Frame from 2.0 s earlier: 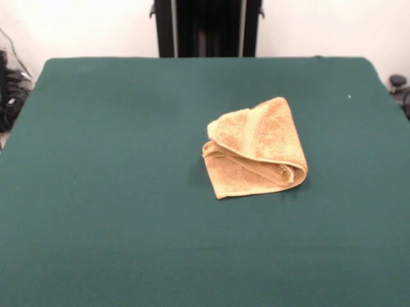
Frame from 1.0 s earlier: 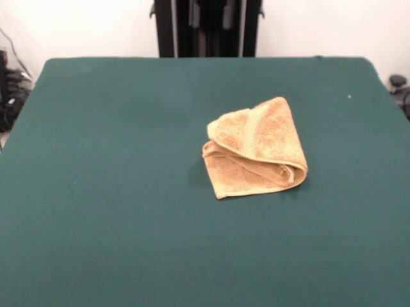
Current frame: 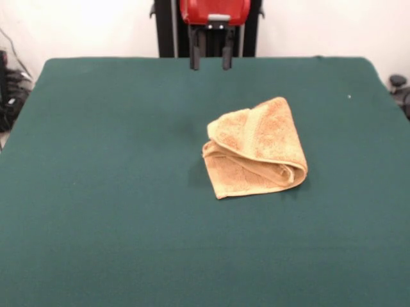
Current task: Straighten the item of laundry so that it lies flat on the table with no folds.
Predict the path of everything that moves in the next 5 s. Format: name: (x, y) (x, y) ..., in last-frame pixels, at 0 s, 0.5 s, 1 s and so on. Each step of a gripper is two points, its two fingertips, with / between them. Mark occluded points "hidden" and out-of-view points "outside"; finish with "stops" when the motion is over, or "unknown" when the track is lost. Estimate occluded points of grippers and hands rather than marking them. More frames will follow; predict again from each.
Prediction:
red robot gripper: (195, 69)/(227, 69) (183, 75)/(216, 71) (188, 79)/(219, 73) (197, 85)/(227, 76) (200, 87)/(231, 77) (208, 103)/(239, 90) (210, 121)/(241, 108) (206, 130)/(235, 118) (215, 137)/(238, 125) (219, 147)/(241, 135) (185, 142)/(211, 131)

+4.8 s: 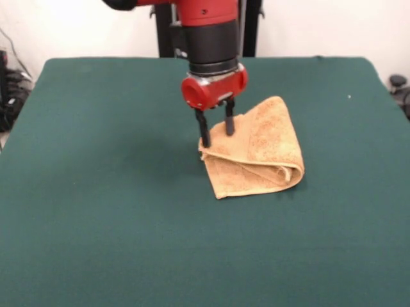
red robot gripper: (207, 146)/(230, 134) (152, 135)/(183, 126) (151, 134)/(182, 125) (166, 139)/(196, 128) (180, 143)/(210, 131) (192, 146)/(222, 133) (196, 148)/(227, 133) (197, 148)/(227, 134) (195, 148)/(224, 135) (191, 149)/(220, 137) (197, 151)/(225, 138)

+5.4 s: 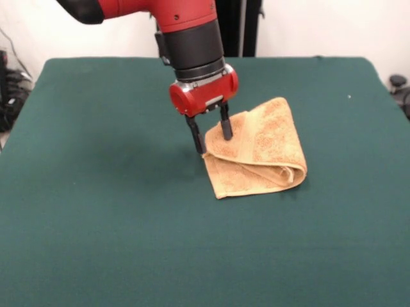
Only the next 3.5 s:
red robot gripper: (202, 153)/(229, 139) (204, 153)/(231, 140) (212, 149)/(223, 144) (214, 148)/(221, 145) (199, 124)/(207, 121) (188, 106)/(197, 103) outside outside

